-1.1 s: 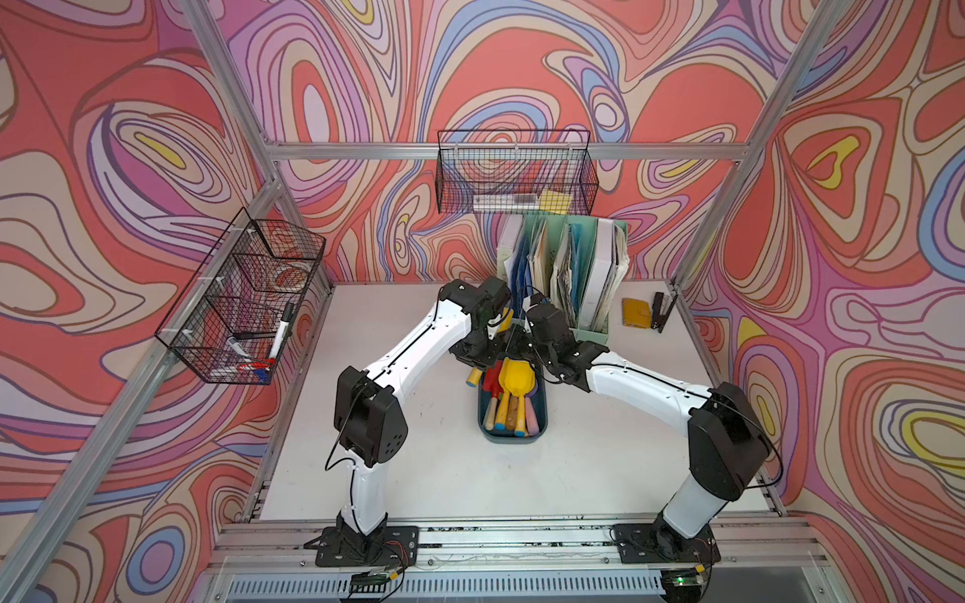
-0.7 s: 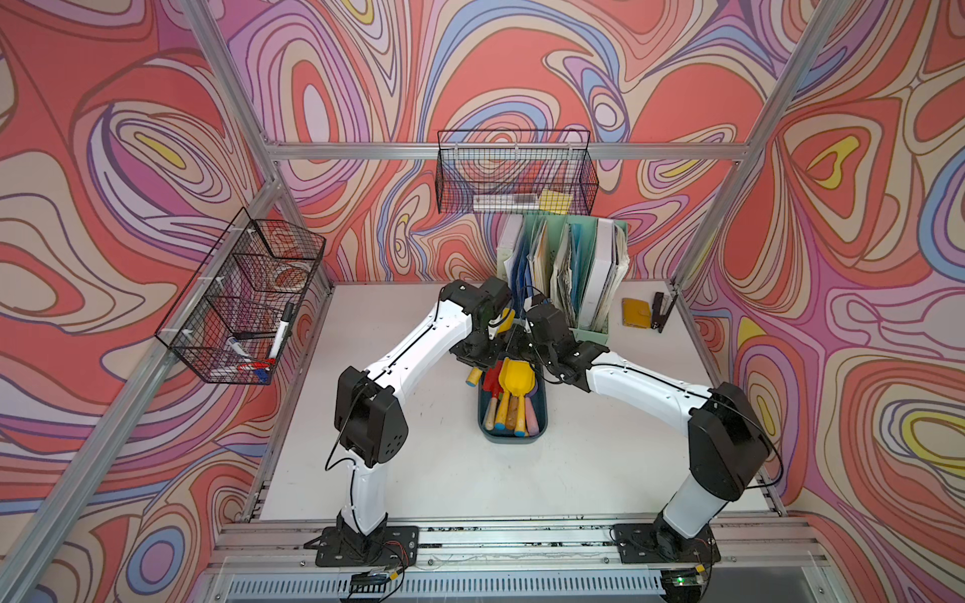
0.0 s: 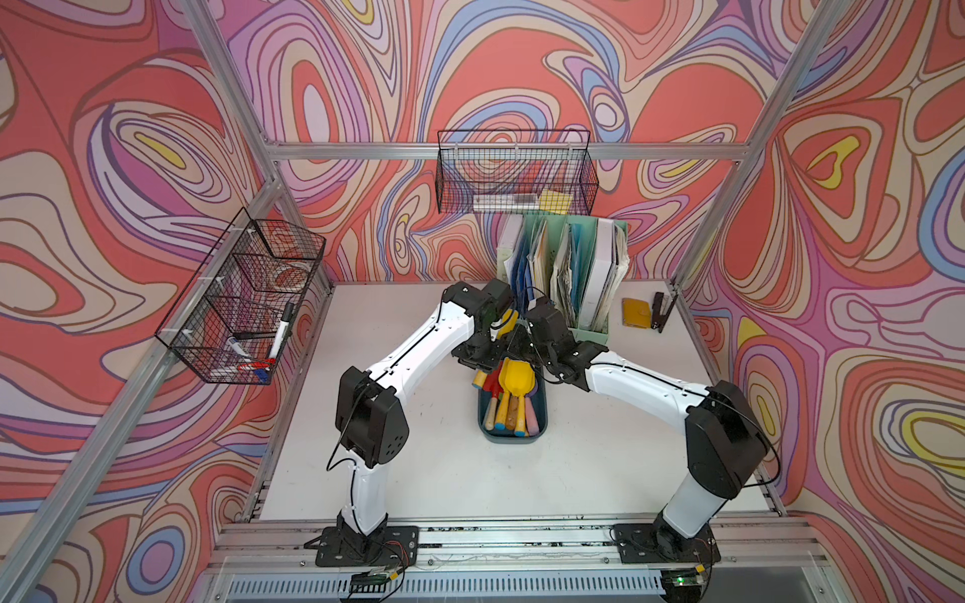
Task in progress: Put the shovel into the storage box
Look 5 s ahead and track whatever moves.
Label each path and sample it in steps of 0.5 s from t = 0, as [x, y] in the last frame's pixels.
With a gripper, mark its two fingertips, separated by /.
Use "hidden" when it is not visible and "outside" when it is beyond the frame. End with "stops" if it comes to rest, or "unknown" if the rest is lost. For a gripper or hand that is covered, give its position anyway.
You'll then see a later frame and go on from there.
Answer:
yellow toy shovel: [496, 347] [501, 350] [500, 355] [497, 366] [496, 375] [497, 386] stops
robot's left gripper: [479, 369]/[492, 373] [490, 380]/[504, 384] [491, 374]/[508, 380] [478, 359]/[494, 365] [471, 364]/[487, 370] [472, 365]/[488, 371] [473, 365]/[488, 371] [466, 358]/[483, 365] [444, 336]/[471, 345] [390, 333]/[436, 336] [373, 360]/[415, 360]
robot's right gripper: [502, 338]/[503, 338] [509, 341]/[509, 342] [505, 346]/[505, 347] [503, 354]/[504, 354] [504, 363]/[505, 364] [505, 376]/[506, 376] [504, 381]/[505, 381] [503, 381]/[511, 384] [509, 368]/[531, 372] [548, 358]/[576, 362] [610, 364]/[640, 371]

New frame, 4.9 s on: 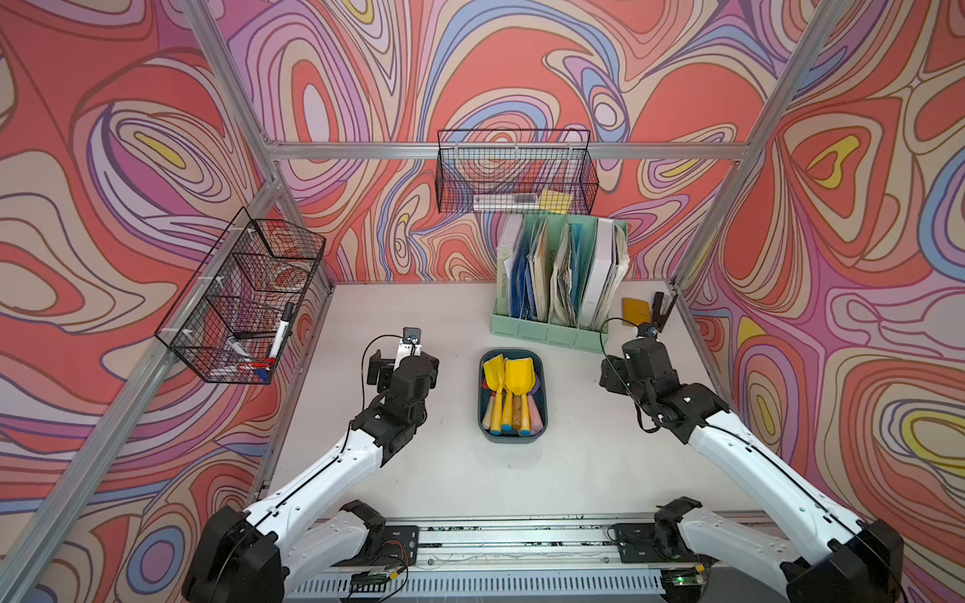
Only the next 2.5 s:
robot's left gripper: [379, 352]/[421, 354] [358, 383]/[397, 376] [361, 381]/[399, 374] [359, 380]/[397, 375] [372, 359]/[408, 359] [375, 361]/[410, 361]
robot's right gripper: [604, 364]/[634, 371] [628, 362]/[658, 368] [622, 370]/[650, 373] [611, 361]/[638, 361] [608, 344]/[642, 345] [607, 345]/[641, 346]

